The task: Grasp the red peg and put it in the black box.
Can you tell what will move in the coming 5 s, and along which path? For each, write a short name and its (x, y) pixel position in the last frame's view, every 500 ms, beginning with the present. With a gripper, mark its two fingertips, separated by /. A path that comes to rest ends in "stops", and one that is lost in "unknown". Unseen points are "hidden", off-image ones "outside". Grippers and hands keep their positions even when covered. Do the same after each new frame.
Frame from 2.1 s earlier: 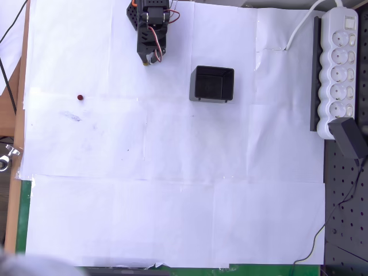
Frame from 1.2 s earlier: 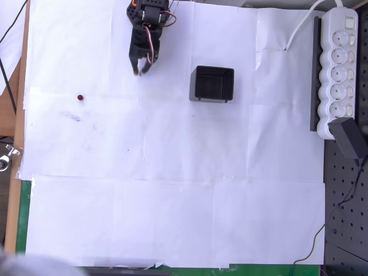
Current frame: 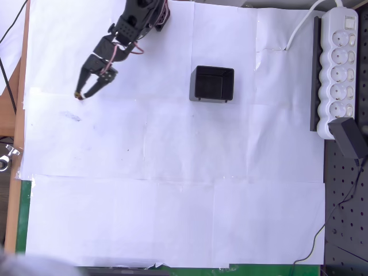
black robot gripper: (76, 96)/(81, 99) (70, 92)/(74, 95) (78, 88)/(82, 90) (81, 87)/(87, 91) (79, 86)/(95, 98) (76, 86)/(100, 104) (72, 88)/(97, 106) (71, 91)/(97, 109) (71, 94)/(98, 111) stops

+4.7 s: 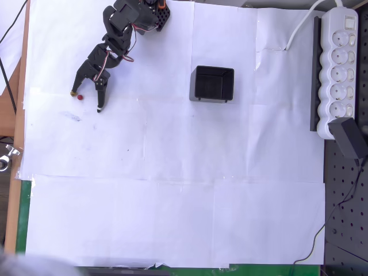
red peg: (80, 97) (80, 97) (80, 97) (80, 97) (80, 97) (79, 96) (80, 94) (89, 102) hidden hidden (192, 86)
black robot gripper: (72, 95)/(98, 112) (73, 95)/(98, 112) (74, 96)/(95, 111) (73, 96)/(91, 110) (73, 96)/(87, 108) (73, 95)/(82, 102) (73, 95)/(79, 99) (83, 103)/(89, 106) (107, 103)/(113, 106) (145, 94)/(152, 95) (187, 86)/(195, 86)

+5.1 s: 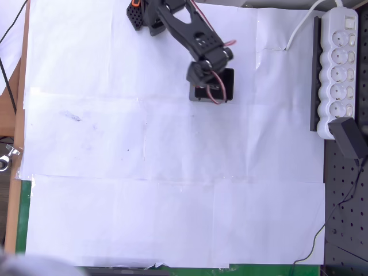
red peg: (201, 86) (213, 86) hidden hidden (213, 82) stops
black robot gripper: (196, 87)/(204, 86) (208, 86)/(216, 85) (207, 85)/(252, 82) (190, 90)/(199, 90) (151, 78)/(156, 76) (151, 65)/(156, 64) (145, 65)/(150, 64) stops

